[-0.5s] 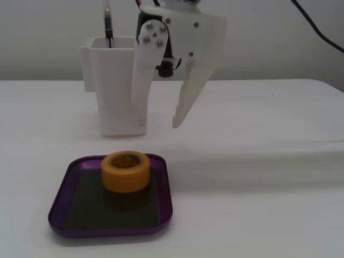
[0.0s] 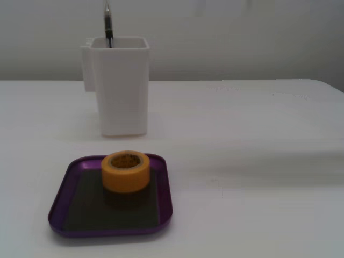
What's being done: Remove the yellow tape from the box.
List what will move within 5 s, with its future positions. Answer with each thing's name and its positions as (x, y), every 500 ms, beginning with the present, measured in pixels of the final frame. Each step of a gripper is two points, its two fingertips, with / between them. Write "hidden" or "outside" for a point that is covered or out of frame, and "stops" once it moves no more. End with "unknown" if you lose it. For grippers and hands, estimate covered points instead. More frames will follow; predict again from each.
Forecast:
yellow tape roll: (126, 171) (126, 171) (126, 171) (126, 171) (126, 171) (126, 171) (132, 170) (129, 120) (180, 110) (217, 146) (227, 164)
white robot gripper: (199, 15)/(249, 9) (172, 47)/(218, 50) (145, 78)/(187, 91) (119, 149)/(163, 150) (122, 160)/(163, 160) (123, 164)/(158, 163) (141, 165)/(160, 167) (141, 115)/(157, 121) (192, 104)/(207, 111) (223, 141)/(243, 145) (219, 122)/(248, 127)

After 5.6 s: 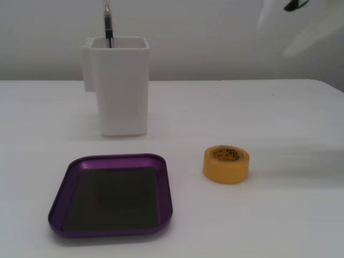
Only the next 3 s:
white robot gripper: (259, 29)/(284, 55) (264, 107)/(288, 125) (276, 142)/(295, 152) (285, 145)/(293, 152) stops

